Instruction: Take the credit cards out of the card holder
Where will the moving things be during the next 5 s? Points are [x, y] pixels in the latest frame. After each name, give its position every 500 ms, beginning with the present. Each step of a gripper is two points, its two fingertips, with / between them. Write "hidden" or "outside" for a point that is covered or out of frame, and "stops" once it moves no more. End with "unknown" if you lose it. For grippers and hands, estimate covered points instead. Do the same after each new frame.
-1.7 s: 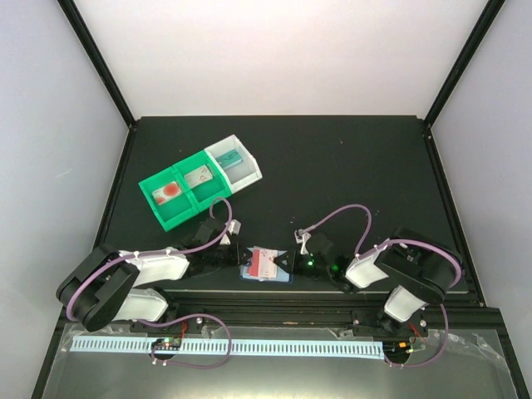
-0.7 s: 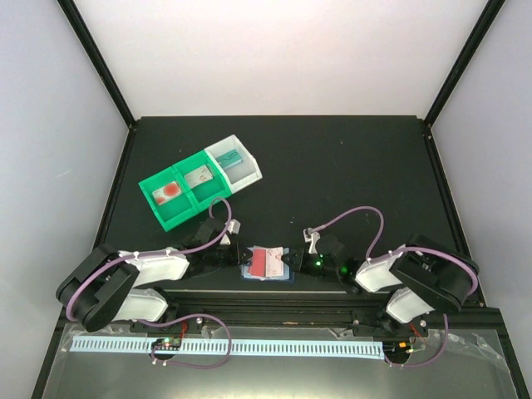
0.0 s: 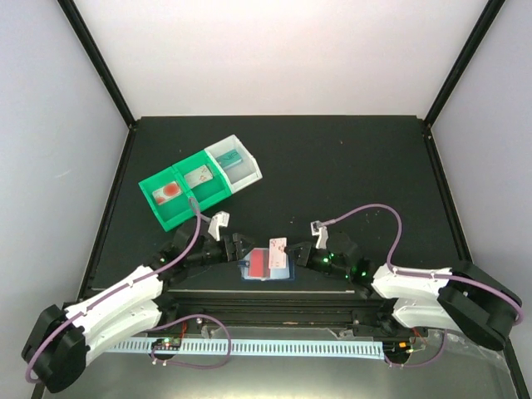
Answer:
white floral card: [278, 253] [274, 249] [269, 244] [267, 248] [266, 261] [265, 269] [264, 270] [260, 258] [258, 244] [256, 230] [247, 210]
robot's left gripper: [242, 247]/[257, 243] [258, 247]/[264, 245] [263, 246]/[264, 246] [262, 252]/[262, 252] [259, 269]/[260, 269] [258, 276]/[258, 276] [257, 273]/[258, 276] [247, 250]/[250, 257] [247, 247]/[250, 250] [248, 245]/[248, 245] [246, 224]/[246, 224]
robot's right gripper: [285, 249]/[285, 249] [281, 239]/[281, 239] [278, 238]/[278, 238] [284, 245]/[286, 245] [286, 255]/[290, 249] [272, 265]/[275, 259] [271, 262]/[271, 262] [271, 252]/[271, 252] [268, 234]/[268, 234] [273, 229]/[273, 229] [285, 243]/[294, 238]

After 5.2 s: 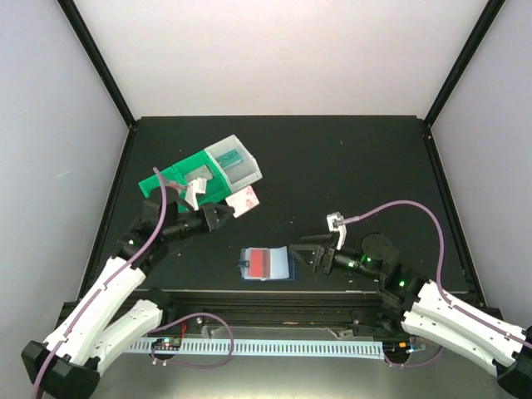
white floral card: [243, 201] [226, 192] [208, 182] [198, 176] stops
robot's left gripper: [232, 210]/[232, 210] [197, 195]/[197, 194] [189, 177]/[189, 176] [190, 180]/[191, 179] [193, 177]/[193, 177] [193, 174]/[195, 173] [187, 175]/[195, 169] [172, 170]/[194, 153] [197, 203]/[218, 192] [221, 233]/[239, 227] [232, 249]/[247, 242]
robot's right gripper: [290, 248]/[302, 240] [293, 248]/[309, 239] [292, 245]/[308, 234] [292, 245]/[308, 235] [292, 245]/[309, 235] [291, 241]/[310, 232] [289, 240]/[309, 232] [291, 239]/[313, 232] [284, 242]/[304, 237] [283, 243]/[290, 242] [270, 258]/[277, 258]

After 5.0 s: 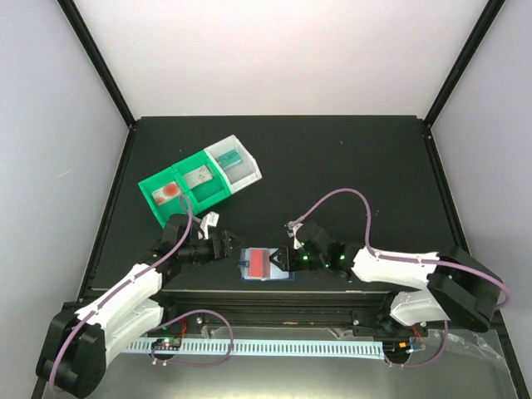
red and white card: [259, 263] [260, 263] [260, 263] [259, 263] [259, 262] [261, 262] [266, 262] [273, 262] stops
robot's left gripper: [232, 250]/[247, 243] [235, 254]/[248, 245] [240, 255]/[252, 246] [246, 260]/[258, 251] [250, 260]/[263, 251] [257, 259]/[269, 252] [266, 258]/[278, 251] [274, 259]/[288, 253] [264, 253]/[279, 249] [262, 257]/[273, 254] [263, 259]/[271, 256]
robot's right gripper: [270, 258]/[277, 258] [265, 263]/[271, 263] [269, 263]/[270, 263] [269, 263]/[270, 263] [268, 263]/[269, 263] [267, 264]/[269, 264] [270, 263]/[276, 263] [285, 259]/[292, 258] [283, 262]/[288, 261] [282, 264]/[286, 263] [279, 263]/[283, 263]

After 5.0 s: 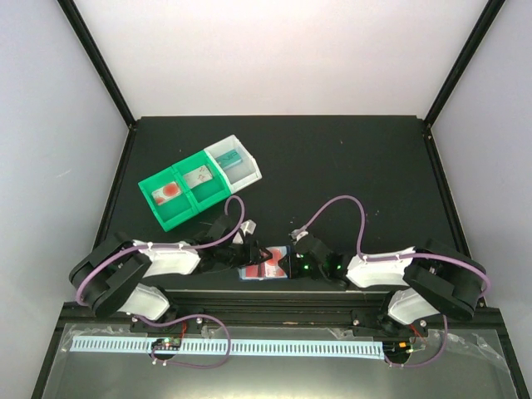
red and white card: [275, 263] [275, 262] [272, 260] [262, 255] [262, 259] [267, 271] [267, 277] [265, 278] [259, 258] [253, 228] [250, 218]
robot's left gripper: [262, 259]/[271, 256] [268, 257]/[268, 257] [266, 255]/[266, 255] [257, 251]/[257, 251] [256, 253]/[257, 253] [263, 263]/[263, 263] [262, 272]/[262, 272] [260, 270]/[261, 273] [241, 238]/[250, 249] [230, 235]/[236, 236] [237, 233]/[239, 231]
robot's right gripper: [279, 263]/[283, 263] [279, 263]/[283, 263] [279, 263]/[283, 263] [279, 263]/[283, 262] [279, 254]/[285, 252] [281, 259]/[287, 253] [276, 273]/[279, 265] [274, 270]/[274, 270] [270, 252]/[270, 252] [266, 219]/[266, 219] [265, 214]/[265, 214]

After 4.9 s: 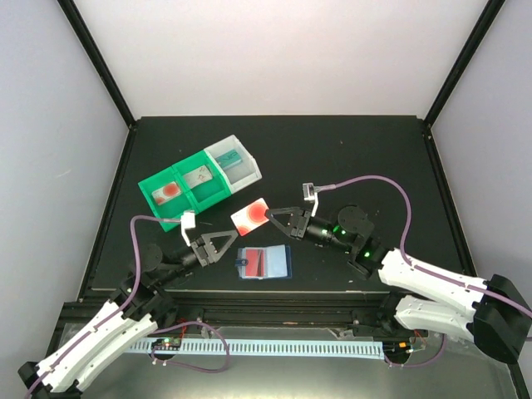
red and white card: [250, 217] [251, 221] [252, 222] [250, 224] [245, 224] [231, 218] [205, 205] [179, 195] [165, 192] stops
robot's left gripper: [235, 233]/[237, 232] [239, 232]/[240, 231] [237, 231]/[238, 229] [239, 230]/[239, 229] [234, 231]/[234, 231] [226, 222]/[226, 222] [199, 202]/[199, 202] [168, 194]/[169, 194] [157, 194]/[157, 193] [155, 191]/[156, 191] [155, 186]/[155, 186]
robot's right gripper: [266, 213]/[266, 213] [266, 216]/[266, 216] [266, 219]/[266, 219] [264, 220]/[264, 220] [265, 230]/[268, 234] [274, 245]/[282, 243] [285, 252]/[295, 245] [285, 259]/[296, 250] [284, 257]/[295, 247] [281, 245]/[295, 235] [278, 240]/[294, 230]

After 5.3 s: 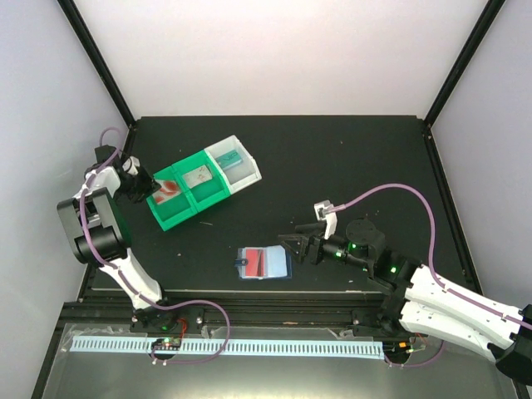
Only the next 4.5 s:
robot's left gripper: [159, 188]/[160, 187] [156, 191]/[164, 182] [143, 184]/[161, 167] [154, 182]/[179, 168] [206, 221]/[227, 216] [235, 242]/[250, 238] [245, 246]/[259, 240] [242, 248]/[259, 242] stops
robot's right gripper: [278, 239]/[295, 229] [280, 237]/[297, 228] [283, 241]/[301, 233] [280, 250]/[300, 244] [275, 247]/[282, 246] [272, 252]/[279, 251] [275, 259]/[280, 258] stops

